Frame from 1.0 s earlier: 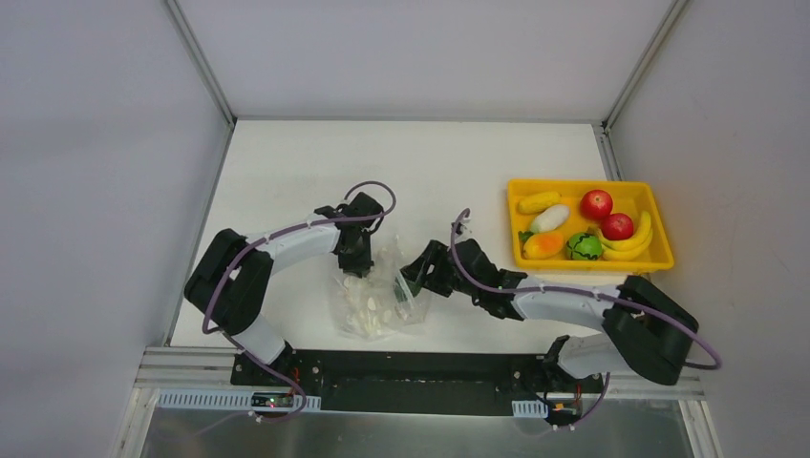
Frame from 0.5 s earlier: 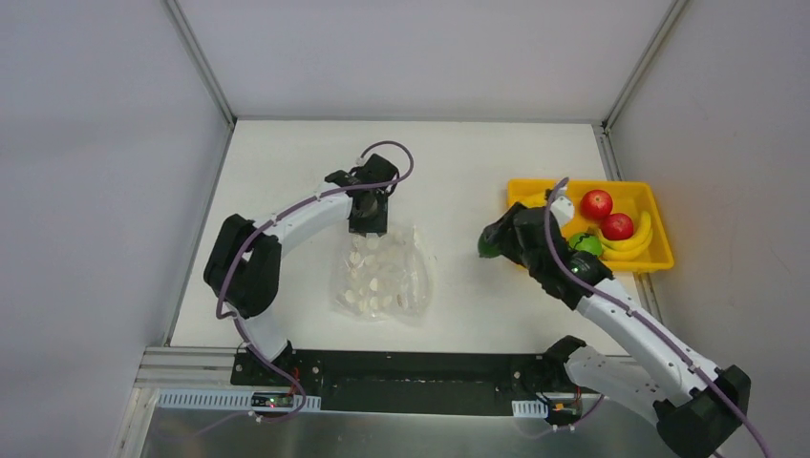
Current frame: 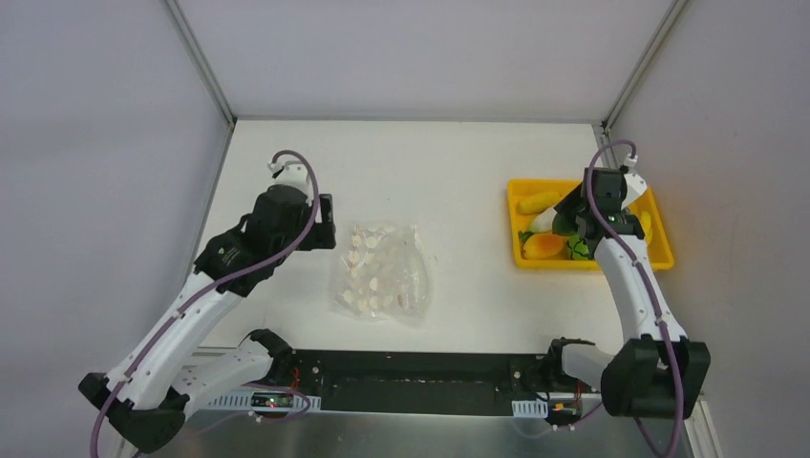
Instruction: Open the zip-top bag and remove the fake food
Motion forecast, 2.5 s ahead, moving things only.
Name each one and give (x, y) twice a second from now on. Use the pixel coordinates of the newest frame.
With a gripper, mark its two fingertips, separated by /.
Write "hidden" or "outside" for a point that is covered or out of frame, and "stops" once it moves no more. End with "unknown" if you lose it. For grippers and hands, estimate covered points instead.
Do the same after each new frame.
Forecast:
robot's left gripper: (298, 225)/(333, 226) (274, 247)/(312, 249) (267, 247)/(308, 247) (217, 246)/(262, 240) (166, 284)/(211, 268) (183, 280)/(228, 265)
robot's right gripper: (567, 208)/(585, 225) (582, 201)/(603, 225) (611, 173)/(637, 205) (651, 217)/(681, 254) (640, 267)/(671, 300) (636, 269)/(667, 302)

